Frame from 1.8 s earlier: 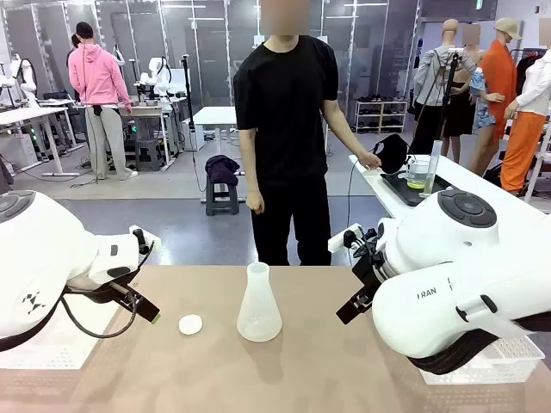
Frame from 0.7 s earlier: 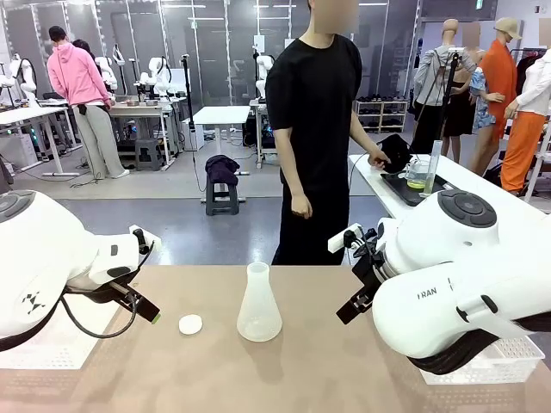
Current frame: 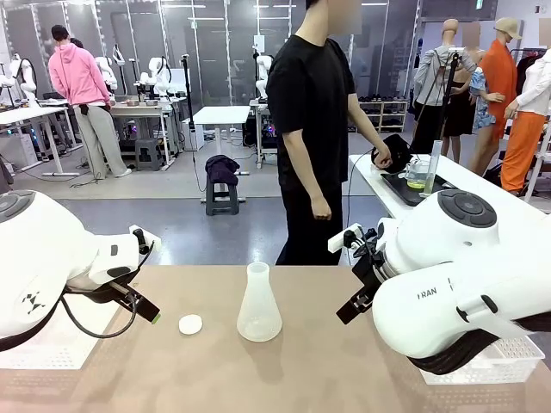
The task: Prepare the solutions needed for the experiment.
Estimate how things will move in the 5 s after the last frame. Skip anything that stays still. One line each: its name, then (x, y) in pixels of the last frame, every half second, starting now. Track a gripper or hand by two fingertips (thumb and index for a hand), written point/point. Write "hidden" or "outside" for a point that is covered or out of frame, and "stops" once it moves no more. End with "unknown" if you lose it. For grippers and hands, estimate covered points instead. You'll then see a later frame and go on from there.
hand on the left: (331, 215)/(327, 219) (387, 150)/(388, 155) outside outside outside outside outside (381, 67)/(390, 66) (393, 109)/(401, 111) (405, 150)/(412, 156) (413, 177)/(420, 185)
hand on the right: (390, 161)/(384, 167) (381, 142)/(379, 150) (369, 98)/(366, 96) (359, 57)/(355, 50) (356, 39)/(350, 34) (354, 32)/(349, 26) (359, 22)/(360, 13) (363, 32)/(373, 25) (381, 82)/(387, 80) (398, 132)/(401, 134) (407, 161)/(409, 167)
robot's left gripper: (154, 319)/(127, 300) (154, 319)/(127, 300) (154, 319)/(127, 300) (154, 319)/(127, 300) (154, 313)/(125, 297) (150, 283)/(121, 281) (148, 277)/(121, 280) (147, 277)/(120, 279) (133, 219)/(124, 252) (121, 191)/(131, 233) (134, 204)/(141, 246)
robot's right gripper: (372, 296)/(343, 317) (372, 296)/(343, 317) (372, 296)/(343, 317) (372, 296)/(343, 317) (376, 294)/(346, 314) (398, 282)/(357, 285) (380, 270)/(341, 254) (381, 272)/(341, 258) (372, 249)/(346, 212) (353, 239)/(346, 188) (352, 246)/(344, 198)

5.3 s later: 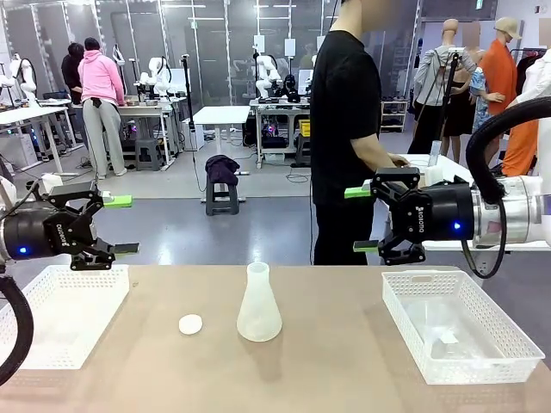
clear plastic beaker with handle: (418, 175) (418, 175) (418, 175) (418, 175) (418, 175) (418, 175) (416, 173) (407, 170) (370, 178) (332, 186) (301, 194)
clear graduated cylinder: (432, 169) (432, 169) (432, 169) (432, 169) (431, 169) (431, 169) (421, 166) (377, 168) (329, 175) (280, 182) (238, 191)
hand on the left: (415, 179)/(422, 188) (418, 181)/(426, 189) (424, 184)/(431, 192) (426, 183)/(433, 191) (427, 182)/(433, 189) (427, 181)/(433, 187) (420, 176)/(425, 181) (380, 177)/(383, 185) (333, 185)/(333, 194) (286, 193)/(282, 202) (246, 202)/(239, 212)
hand on the right: (406, 161)/(408, 167) (405, 161)/(407, 167) (406, 162)/(407, 168) (406, 162)/(407, 168) (406, 162)/(407, 168) (406, 162)/(407, 168) (405, 161)/(406, 167) (399, 156)/(399, 163) (368, 161)/(370, 168) (337, 166)/(340, 173) (311, 171)/(315, 179)
robot's right gripper: (353, 245)/(346, 196) (353, 245)/(346, 196) (391, 275)/(367, 240) (426, 268)/(397, 251) (424, 274)/(395, 257) (445, 264)/(427, 274) (443, 261)/(428, 273) (440, 270)/(430, 282) (448, 293)/(450, 307) (442, 307)/(445, 320) (434, 316)/(438, 327)

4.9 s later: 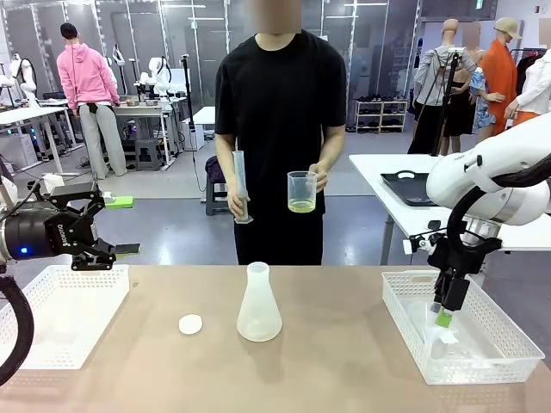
clear plastic funnel: (434, 324) (434, 324) (434, 324) (435, 316) (438, 293) (440, 256) (443, 251) (411, 225) (335, 199) (281, 200) (265, 221)
clear plastic beaker with handle: (302, 192) (298, 203) (294, 213) (289, 215) (282, 212) (278, 213) (276, 219) (282, 222) (292, 226) (296, 228) (291, 230)
clear graduated cylinder: (241, 188) (226, 203) (211, 216) (197, 222) (190, 224) (185, 224) (184, 224) (196, 226) (214, 228) (218, 230) (211, 233)
hand on the left: (249, 199)/(242, 209) (235, 216)/(228, 225) (222, 231)/(213, 239) (208, 236)/(199, 243) (202, 236)/(193, 244) (198, 236)/(189, 244) (196, 237)/(186, 245) (209, 239)/(198, 247) (226, 236)/(216, 249) (229, 238)/(220, 252) (222, 241)/(214, 256)
hand on the right: (312, 169)/(316, 177) (306, 177)/(311, 186) (300, 184)/(305, 194) (291, 185)/(295, 195) (283, 182)/(288, 191) (279, 182)/(284, 192) (279, 187)/(283, 197) (287, 190)/(292, 200) (300, 195)/(303, 205) (308, 199)/(310, 208) (304, 203)/(307, 213)
robot's right gripper: (435, 315)/(440, 326) (433, 321)/(435, 328) (432, 325)/(432, 325) (432, 320)/(432, 321) (441, 293)/(442, 294) (441, 254)/(441, 256) (443, 256)/(443, 257) (418, 229)/(418, 231) (338, 199)/(339, 201) (284, 203)/(285, 205) (267, 223)/(268, 226)

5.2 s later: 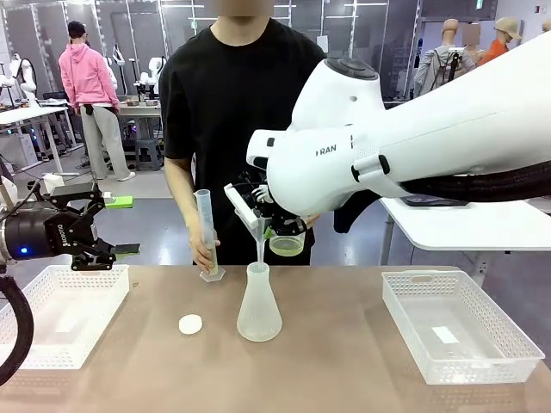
clear plastic funnel: (261, 231) (260, 241) (260, 251) (258, 259) stops
clear plastic beaker with handle: (288, 231) hidden hidden hidden hidden hidden (298, 223) (298, 222) stops
clear graduated cylinder: (208, 235) (204, 238) (200, 240) (198, 241) (197, 240) (198, 237) (201, 231) (201, 231) (200, 226) stops
hand on the left: (219, 243)/(211, 257) (214, 244)/(207, 258) (209, 245)/(202, 259) (205, 247)/(199, 260) (201, 245)/(197, 258) (198, 234)/(195, 253) (199, 224)/(194, 246) (201, 223)/(191, 242) (203, 219)/(190, 236) stops
hand on the right: (301, 205)/(304, 214) outside outside outside outside outside (303, 190)/(309, 201) (300, 187)/(310, 198) (294, 186)/(307, 195) (288, 186)/(301, 194) (281, 187)/(295, 193)
robot's right gripper: (266, 232)/(268, 234) (263, 239)/(264, 242) (263, 250)/(264, 252) (262, 257)/(269, 267) (256, 250)/(271, 271) (273, 240)/(291, 262) (310, 223)/(328, 247) (361, 232)/(376, 257) (399, 240)/(408, 266) stops

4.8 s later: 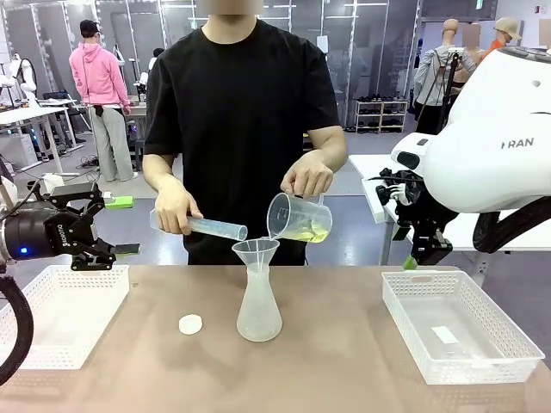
clear plastic beaker with handle: (300, 219) (297, 217) (298, 215) (297, 215) (297, 214) (295, 215) (290, 215) (288, 215) (289, 214) (290, 212) (294, 189)
clear graduated cylinder: (198, 225) (198, 225) (198, 223) (198, 221) (197, 218) (197, 215) (200, 211) (202, 208) (203, 213) (204, 218) (195, 208)
hand on the left: (201, 217)/(189, 233) (202, 216)/(189, 231) (202, 215)/(188, 230) (203, 212)/(187, 227) (203, 210)/(186, 223) (203, 208)/(185, 221) (208, 205)/(187, 215) (212, 202)/(189, 211) (210, 206)/(190, 218) (208, 209)/(191, 225) (193, 201)/(198, 226)
hand on the right: (284, 187)/(298, 194) (277, 188)/(291, 193) (276, 187)/(290, 191) (274, 187)/(289, 191) (272, 187)/(287, 190) (268, 188)/(282, 192) (259, 192)/(270, 194) (255, 195)/(264, 195) (261, 188)/(273, 189) (267, 181)/(281, 184) (293, 157)/(301, 166)
robot's right gripper: (398, 240)/(407, 266) (419, 252)/(422, 274) (437, 258)/(433, 274) (420, 278)/(400, 283) (409, 253)/(387, 234) (400, 235)/(391, 206) stops

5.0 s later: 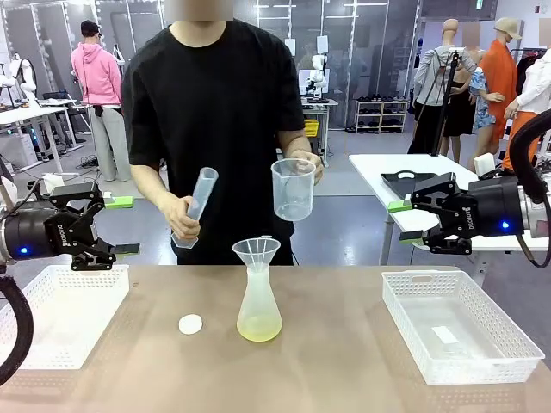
clear plastic beaker with handle: (294, 189) (300, 184) (318, 183) (338, 184) hidden (438, 213) (461, 258) (461, 277) (461, 297) stops
clear graduated cylinder: (195, 208) (187, 200) (212, 200) (245, 201) (284, 201) (351, 205) (401, 227) (410, 249) (419, 271) stops
hand on the left: (193, 201)/(198, 226) (195, 206)/(199, 226) (219, 207)/(223, 225) (249, 208)/(252, 223) (284, 207)/(285, 219) (352, 209)/(354, 217) (402, 215)/(403, 226) (395, 229)/(398, 241) (388, 244)/(393, 256) (244, 258)/(240, 268) (214, 261)/(208, 271)
hand on the right: (293, 157)/(301, 166) (295, 155)/(304, 162) (311, 158)/(320, 164) (330, 162)/(339, 168) (367, 169)/(375, 176) (417, 200)/(427, 193) (443, 234)/(464, 238) (446, 240)/(467, 243) (449, 247)/(470, 247) (337, 238)/(342, 246) (321, 241)/(325, 248)
robot's right gripper: (399, 237)/(390, 209) (396, 238)/(387, 210) (370, 243)/(356, 218) (323, 247)/(304, 228) (302, 247)/(280, 232) (283, 249)/(260, 235) (284, 255)/(260, 242) (285, 260)/(264, 249) (275, 256)/(268, 253) (273, 259)/(271, 258) (271, 251)/(270, 250)

